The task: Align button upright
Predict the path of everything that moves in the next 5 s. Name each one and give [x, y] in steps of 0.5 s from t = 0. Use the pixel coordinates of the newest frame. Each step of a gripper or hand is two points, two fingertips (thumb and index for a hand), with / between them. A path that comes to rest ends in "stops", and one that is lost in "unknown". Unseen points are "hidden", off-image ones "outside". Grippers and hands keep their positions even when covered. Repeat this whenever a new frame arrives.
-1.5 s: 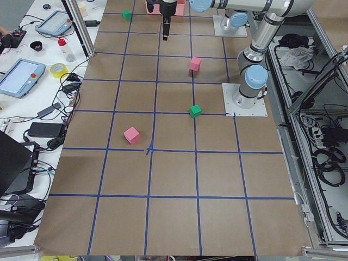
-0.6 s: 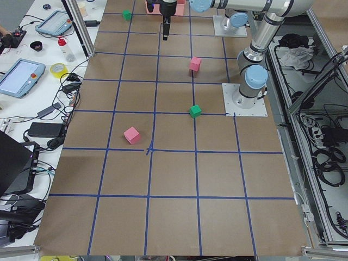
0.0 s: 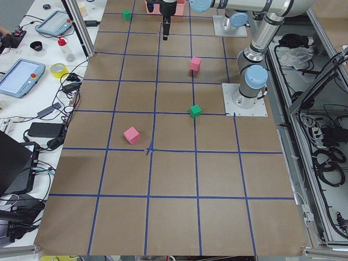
robot's right gripper: outside outside outside outside outside outside outside outside [166, 2]/outside [167, 6]/outside [168, 9]/[170, 3]

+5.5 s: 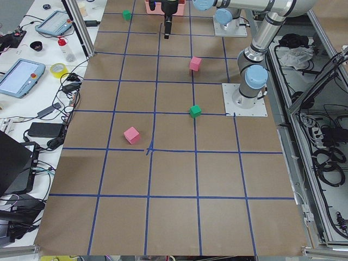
yellow-capped push button: hidden hidden hidden hidden hidden hidden [148, 12] [146, 31] [145, 44] [143, 50] [144, 54]
robot's right gripper: [169, 9]/[170, 3] [169, 9]/[170, 5] [169, 6]/[169, 4] [167, 0]/outside outside outside [152, 17]/[153, 15] [149, 37]/[150, 34] [148, 48]/[148, 45] [146, 53]/[146, 50] [147, 57]/[147, 54]

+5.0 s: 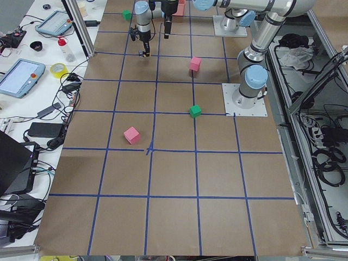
person's hand: outside outside outside outside outside outside [13, 21]/[16, 19] [16, 26]/[18, 26] [16, 29]/[19, 29] stops
robot's left gripper: [166, 39]/[166, 28] [165, 39]/[165, 28] [164, 39]/[164, 28] [160, 44]/[159, 33] [155, 46]/[155, 36] [155, 51]/[155, 42] [156, 55]/[156, 47] [154, 58]/[154, 50] [152, 60]/[151, 51] [151, 61]/[149, 53] [149, 61]/[148, 53]
robot's right gripper: [147, 57]/[147, 54] [148, 58]/[147, 55] [149, 55]/[148, 48] [150, 34]/[149, 26] [154, 9]/[154, 2] outside outside outside outside stops

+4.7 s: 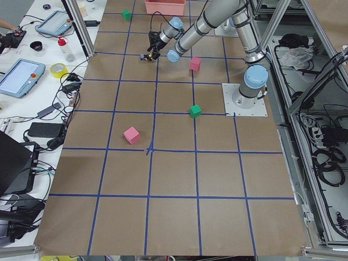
yellow-capped push button: [146, 57] [146, 57] [145, 55] [145, 51] [145, 47] [147, 44] [152, 44] [156, 44] [156, 46] stops
robot's left gripper: [149, 61]/[148, 53] [149, 61]/[148, 54] [148, 58]/[148, 54] [147, 53]/[147, 49] [148, 49]/[148, 45] [151, 45]/[151, 41] [158, 43]/[157, 39] [161, 44]/[159, 39] [160, 46]/[156, 42] [160, 48]/[156, 45] [160, 50]/[157, 46]

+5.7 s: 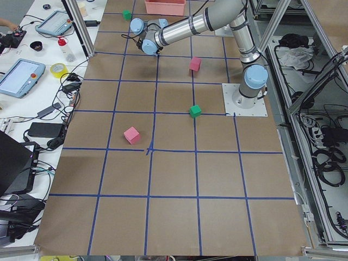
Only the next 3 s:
robot's left gripper: [162, 49]/[155, 44] [159, 45]/[151, 35] [162, 37]/[159, 26] [168, 31]/[169, 20] [169, 28]/[172, 18] [165, 32]/[168, 23] [163, 34]/[166, 26]

